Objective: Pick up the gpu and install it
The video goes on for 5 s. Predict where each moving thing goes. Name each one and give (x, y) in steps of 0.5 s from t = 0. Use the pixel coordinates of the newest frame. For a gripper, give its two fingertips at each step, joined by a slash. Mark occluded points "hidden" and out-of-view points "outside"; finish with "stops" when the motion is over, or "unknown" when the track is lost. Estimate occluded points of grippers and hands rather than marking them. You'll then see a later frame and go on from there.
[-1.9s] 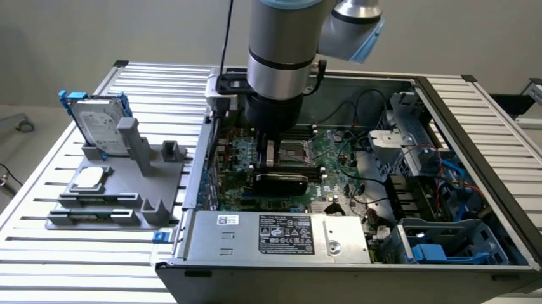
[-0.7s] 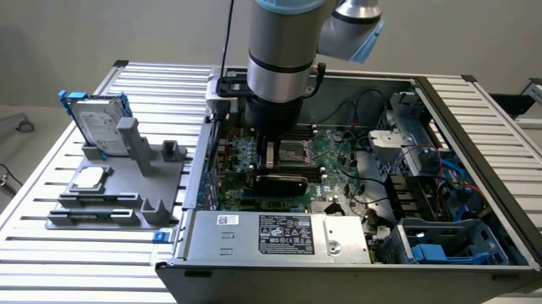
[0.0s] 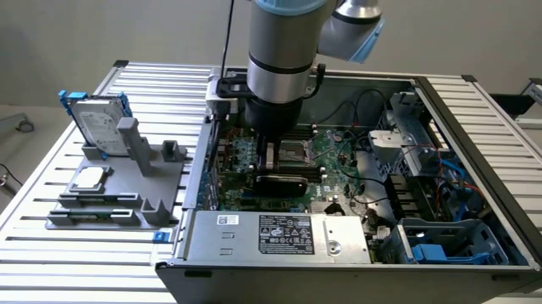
gripper: (263, 171)/(263, 172) (263, 168)/(263, 168) (262, 163)/(262, 163) (258, 163)/(258, 163) (252, 163)/(252, 163) (245, 164)/(245, 164) (239, 165)/(239, 166) (232, 165)/(232, 165) (229, 165)/(229, 165) stops

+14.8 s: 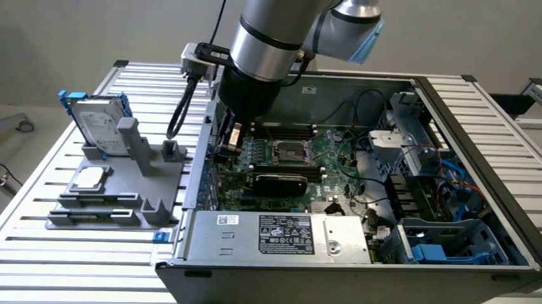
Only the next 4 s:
gripper: (220, 160)/(220, 160) (220, 160)/(220, 161) (220, 161)/(220, 161) (220, 161)/(220, 161) (222, 161)/(222, 161) (227, 160)/(227, 161) (232, 161)/(232, 161) (241, 162)/(241, 162) (253, 163)/(253, 164)

